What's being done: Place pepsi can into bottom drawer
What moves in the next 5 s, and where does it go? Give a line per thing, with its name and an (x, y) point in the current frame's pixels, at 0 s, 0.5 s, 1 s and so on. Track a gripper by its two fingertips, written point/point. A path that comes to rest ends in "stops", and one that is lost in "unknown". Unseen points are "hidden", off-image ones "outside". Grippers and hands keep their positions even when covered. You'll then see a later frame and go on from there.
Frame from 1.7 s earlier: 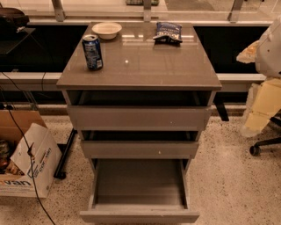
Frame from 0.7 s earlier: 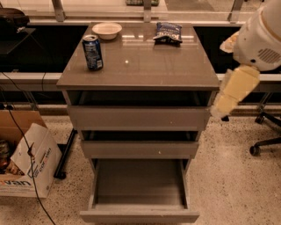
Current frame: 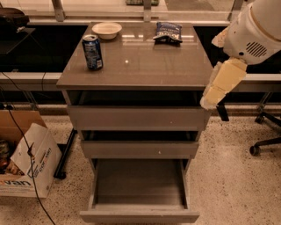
robot gripper with yellow fingers: (205, 106)/(213, 41) (190, 103)/(205, 45) (173, 95)/(192, 42) (155, 85)/(177, 38) (138, 78)/(159, 35) (133, 78)/(155, 37) (122, 76)/(145, 38) (109, 71)/(132, 37) (96, 67)/(118, 35) (86, 65)/(106, 32) (76, 63)/(93, 29)

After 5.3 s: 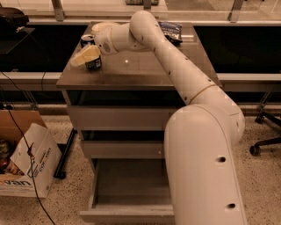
blue pepsi can: (91, 52) (90, 52) (92, 52) (103, 51) (108, 58) (110, 77) (112, 115) (116, 140) (119, 150) (123, 158) (128, 165)
robot gripper with yellow fingers: (72, 62)/(91, 31) (74, 56)/(86, 37) (80, 49)/(86, 41) (91, 46)/(97, 38) (95, 54)/(101, 42) (96, 76)/(103, 60) (97, 117)/(105, 98) (102, 142)/(111, 123) (106, 152)/(114, 134) (111, 159)/(119, 142) (117, 165)/(125, 150)

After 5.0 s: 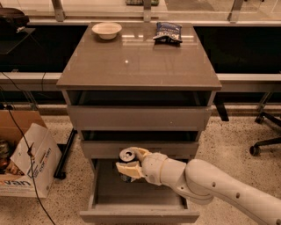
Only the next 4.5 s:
blue pepsi can: (128, 165) (132, 174) (130, 177) (127, 175) (123, 172) (125, 173) (126, 175) (128, 177) (129, 181) (130, 185)
robot gripper with yellow fingers: (117, 165)/(125, 150) (122, 173)/(130, 160) (121, 176)/(129, 163) (118, 175)/(126, 162) (115, 172)/(122, 160) (116, 174)/(124, 162) (118, 176)/(126, 164) (120, 179)/(128, 167) (121, 182)/(129, 170) (122, 185)/(130, 175)

